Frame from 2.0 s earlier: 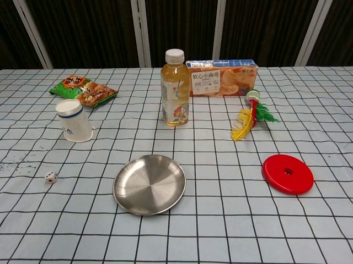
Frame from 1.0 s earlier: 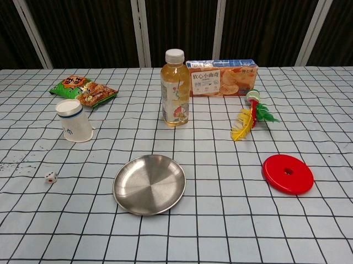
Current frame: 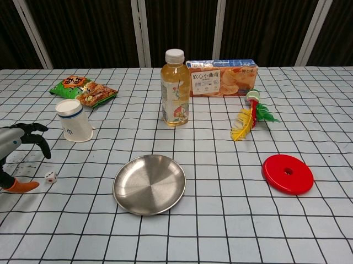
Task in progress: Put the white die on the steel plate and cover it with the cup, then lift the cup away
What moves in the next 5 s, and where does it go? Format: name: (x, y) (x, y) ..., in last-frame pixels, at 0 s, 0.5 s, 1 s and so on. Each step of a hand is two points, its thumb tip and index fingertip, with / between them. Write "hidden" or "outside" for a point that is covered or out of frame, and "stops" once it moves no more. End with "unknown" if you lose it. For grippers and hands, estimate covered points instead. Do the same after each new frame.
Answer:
five-fingered robot hand: (38, 184)/(49, 157) (44, 189)/(55, 163) (50, 189)/(58, 169) (53, 189)/(59, 173) (56, 190)/(60, 176) (52, 189)/(59, 171) (49, 189)/(56, 172) (43, 188)/(51, 170) (47, 189)/(52, 174) (45, 188)/(50, 174) (47, 188)/(50, 175)

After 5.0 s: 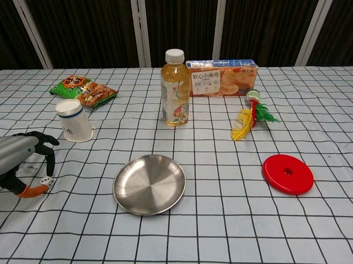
white die: (47, 183) (45, 183) (62, 162) (120, 163) (149, 175) (150, 180) stops
five-fingered robot hand: (47, 188)/(50, 175) (46, 188)/(47, 176) (62, 168)/(62, 155) (120, 168)/(120, 155) (150, 182)/(151, 169) (147, 190)/(155, 166) (120, 178)/(142, 131) (71, 137)/(97, 83) (55, 121)/(80, 75) (63, 123)/(83, 87) (67, 126)/(84, 100)

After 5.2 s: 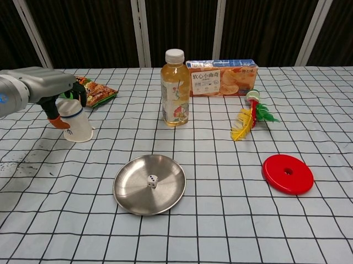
white paper cup with blue stripe: (74, 120) (74, 121) (73, 116) (102, 109) (138, 103) (168, 138) (155, 160) (155, 171) (153, 171) (149, 173) (149, 173)
five-fingered robot hand: (69, 127)/(84, 106) (72, 126)/(83, 109) (70, 120)/(81, 103) (99, 114)/(112, 96) (135, 108)/(151, 89) (169, 143)/(183, 124) (157, 165)/(172, 147) (158, 175)/(173, 158) (148, 174)/(180, 141) (133, 173)/(180, 124) (122, 170)/(163, 127)

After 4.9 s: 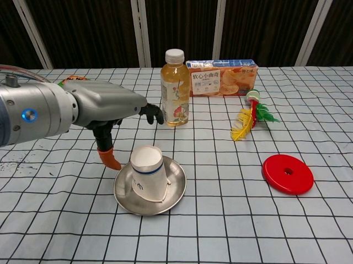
white paper cup with blue stripe: (149, 173) (149, 173) (152, 171) (155, 170) (158, 172) (156, 173) (147, 161) (149, 167) (150, 179) (147, 175) (150, 163)
round steel plate: (150, 185) (150, 185) (150, 185) (150, 185) (150, 185) (149, 184) (147, 178) (148, 181) (148, 187) (146, 187) (145, 182)
five-fingered robot hand: (120, 168)/(162, 123) (133, 177)/(169, 140) (141, 174)/(167, 149) (146, 171)/(169, 151) (149, 173)/(171, 153) (147, 174)/(169, 155) (139, 162)/(160, 144) (141, 168)/(163, 150) (142, 180)/(164, 161) (138, 177)/(160, 159) (142, 166)/(162, 148)

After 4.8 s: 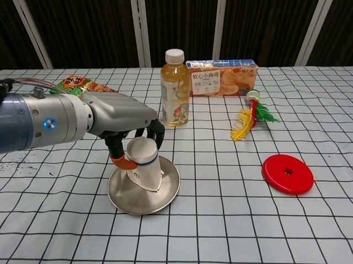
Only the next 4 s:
white die: hidden hidden hidden hidden (143, 189) (132, 196) stops
white paper cup with blue stripe: (145, 164) (157, 162) (151, 173) (143, 181) (150, 164) (155, 143) (97, 96) (60, 104) (67, 122)
five-fingered robot hand: (136, 166)/(157, 149) (149, 166)/(170, 147) (142, 175)/(164, 157) (134, 184)/(157, 166) (142, 169)/(164, 151) (147, 150)/(167, 130) (92, 102)/(107, 82) (54, 108)/(69, 90) (56, 122)/(72, 103)

